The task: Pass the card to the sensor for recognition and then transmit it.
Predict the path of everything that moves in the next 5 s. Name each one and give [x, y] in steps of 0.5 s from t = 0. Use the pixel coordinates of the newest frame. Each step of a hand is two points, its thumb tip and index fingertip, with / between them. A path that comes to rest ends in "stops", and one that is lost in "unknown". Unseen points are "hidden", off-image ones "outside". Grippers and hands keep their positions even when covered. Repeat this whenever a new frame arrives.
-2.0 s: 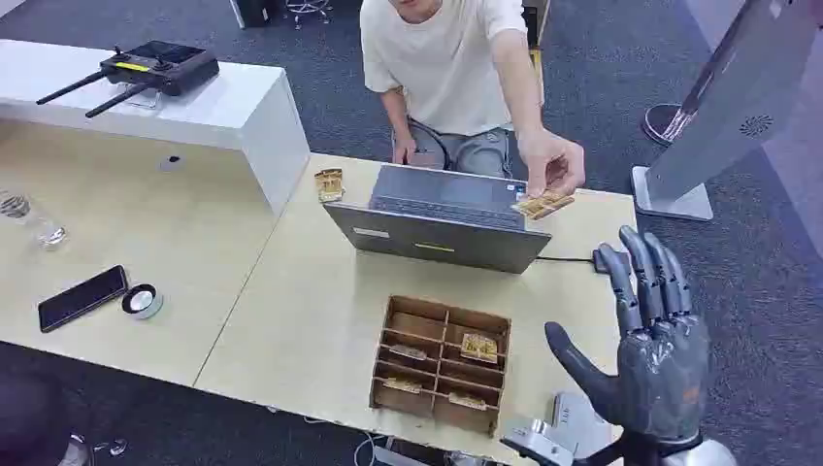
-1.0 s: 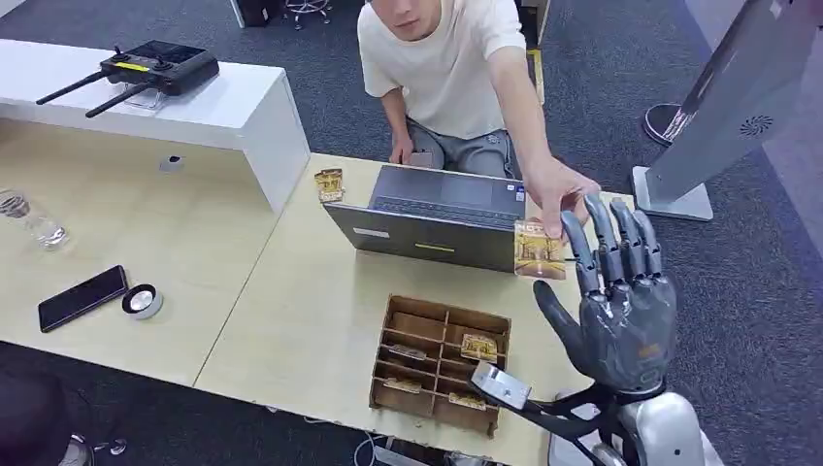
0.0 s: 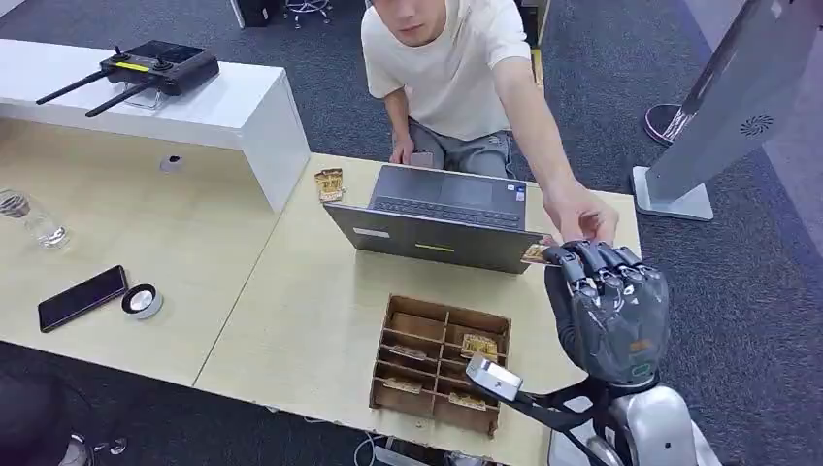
gold printed card: [549, 255] [559, 258] [615, 266] [705, 315] [689, 345] [644, 370] [593, 403] [566, 422] [561, 428] [568, 431] [577, 430]
robot hand: [554, 264]/[548, 254] [561, 266]/[554, 253] [624, 274]/[597, 255] [732, 330]/[710, 313] [709, 360]/[694, 341] [667, 378]/[655, 361] [614, 407]/[606, 392] [584, 424]/[579, 409] [577, 429]/[576, 415] [582, 433]/[583, 419] [590, 433]/[591, 419]
human hand on the left: [408, 160]/[397, 167] [408, 160]/[399, 168] [413, 160]/[406, 169] [422, 156]/[408, 167] stops
human hand on the right: [572, 243]/[593, 245] [529, 170]/[537, 176] [440, 152]/[454, 170] stops

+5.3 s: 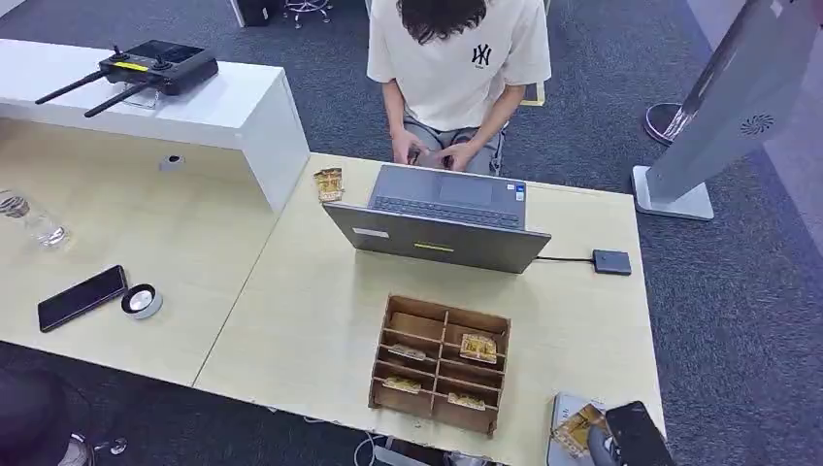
gold printed card: [583, 430] [582, 432] [581, 433] [583, 435] [584, 437] [583, 438] [583, 438] [583, 438] [583, 438] [583, 432] [580, 412]
robot hand: [595, 433]/[595, 420] [593, 434]/[595, 420] [591, 435]/[595, 421] [592, 436]/[598, 420] [592, 437]/[599, 420] [592, 438]/[598, 421] [592, 438]/[598, 421] [592, 438]/[598, 421] [592, 438]/[598, 421] [592, 432]/[596, 415] [592, 413]/[593, 396]
human hand on the left: [426, 153]/[408, 166] [423, 154]/[407, 167] [421, 154]/[407, 167] [417, 157]/[406, 168] [412, 158]/[404, 167] [409, 157]/[401, 162] [409, 154]/[399, 161] [412, 156]/[401, 163] [414, 157]/[403, 165] [417, 155]/[403, 166] [423, 151]/[405, 165]
human hand on the right: [437, 156]/[453, 170] [439, 156]/[453, 170] [441, 157]/[454, 170] [440, 156]/[453, 170] [442, 157]/[455, 170] [455, 163]/[465, 173] [462, 165]/[469, 173] [451, 162]/[461, 172] [443, 158]/[454, 171] stops

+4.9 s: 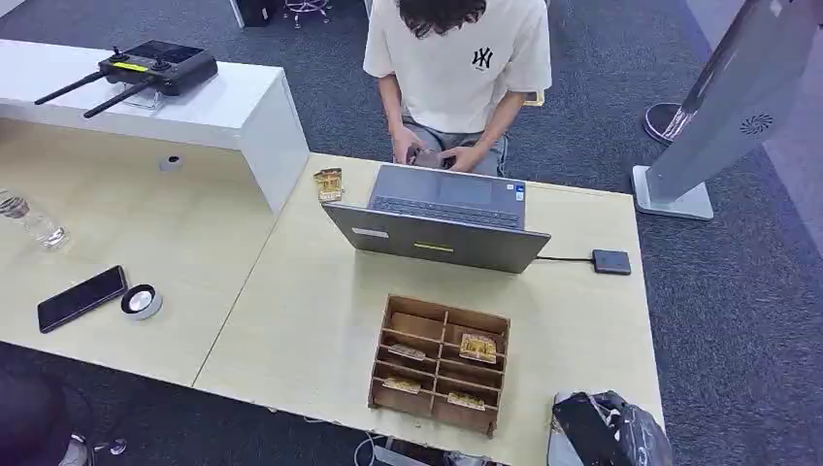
gold printed card: [583, 420] [583, 405] [591, 408] [593, 418] [592, 423] [591, 425] [590, 425] [589, 425] [589, 421] [591, 394] [594, 360]
robot hand: [592, 420]/[593, 403] [596, 407]/[597, 390] [602, 410]/[603, 394] [602, 421]/[604, 405] [601, 426]/[603, 410] [600, 427]/[603, 410] [599, 426]/[602, 409] [598, 426]/[601, 409] [599, 423]/[600, 406] [601, 398]/[598, 381] [610, 365]/[604, 346]
human hand on the left: [422, 151]/[405, 165] [419, 151]/[403, 164] [406, 156]/[392, 163] [404, 154]/[396, 160] [413, 154]/[406, 162] [421, 157]/[413, 166] [429, 150]/[421, 162] [428, 152]/[409, 162] [426, 153]/[409, 163] stops

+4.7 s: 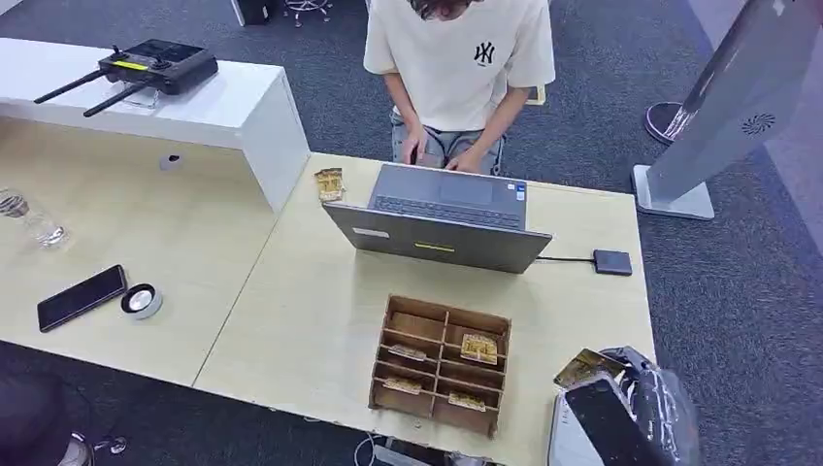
gold printed card: [589, 372] [597, 353] [562, 319] [547, 262] [533, 205] [519, 163] [536, 175] [560, 204] [562, 222] stops
robot hand: [603, 377]/[599, 357] [615, 357]/[607, 339] [583, 323]/[576, 304] [561, 265]/[558, 244] [539, 206]/[540, 185] [517, 163]/[520, 139] [490, 185]/[519, 120] [480, 223]/[546, 119] [491, 267]/[570, 157] [510, 319]/[583, 214] [521, 371]/[580, 272]
human hand on the right: [447, 166]/[458, 173] [447, 166]/[458, 173] [469, 135]/[473, 143] [478, 143]/[487, 147] [486, 152]/[501, 151] [491, 161]/[511, 158] [516, 167]/[534, 172] [551, 197]/[563, 205] [556, 222]/[567, 226] [550, 222]/[563, 229] [550, 220]/[563, 229]

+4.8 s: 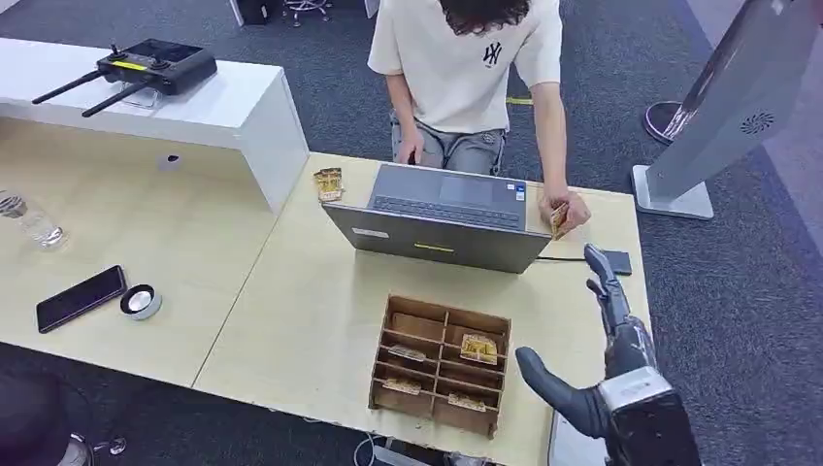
robot hand: [522, 354]/[589, 251] [519, 395]/[566, 304] [513, 430]/[539, 353] [494, 436]/[496, 385] [483, 419]/[479, 379] [475, 395]/[469, 364] [469, 384]/[467, 358] [470, 385]/[468, 357] [471, 385]/[469, 355] [473, 383]/[470, 353] [481, 369]/[480, 342]

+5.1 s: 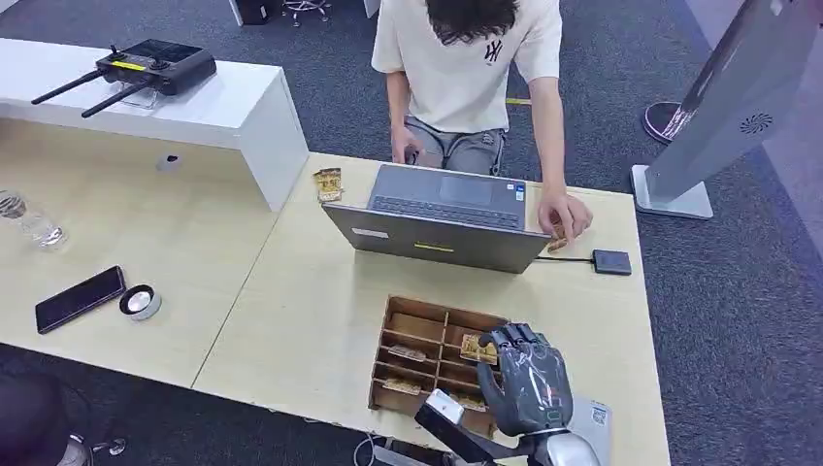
gold printed card: [478, 348] [478, 348] [478, 348] [478, 348] [478, 348] [480, 347] [482, 346] [492, 336] [514, 312] [534, 292] [533, 249]
robot hand: [482, 367]/[482, 340] [480, 372]/[480, 335] [481, 372]/[481, 336] [483, 371]/[482, 338] [485, 371]/[484, 340] [487, 363]/[486, 339] [490, 356]/[488, 339] [503, 345]/[502, 332] [531, 327]/[532, 316] [556, 310]/[557, 299] [557, 266]/[558, 255]
human hand on the right: [552, 232]/[570, 238] [550, 234]/[563, 242] [537, 213]/[551, 222] [523, 191]/[539, 202] [509, 170]/[527, 182] [530, 191]/[548, 201] [551, 212]/[568, 220] [563, 225]/[580, 232] [563, 224]/[580, 232] [562, 225]/[579, 232] [557, 190]/[572, 208]

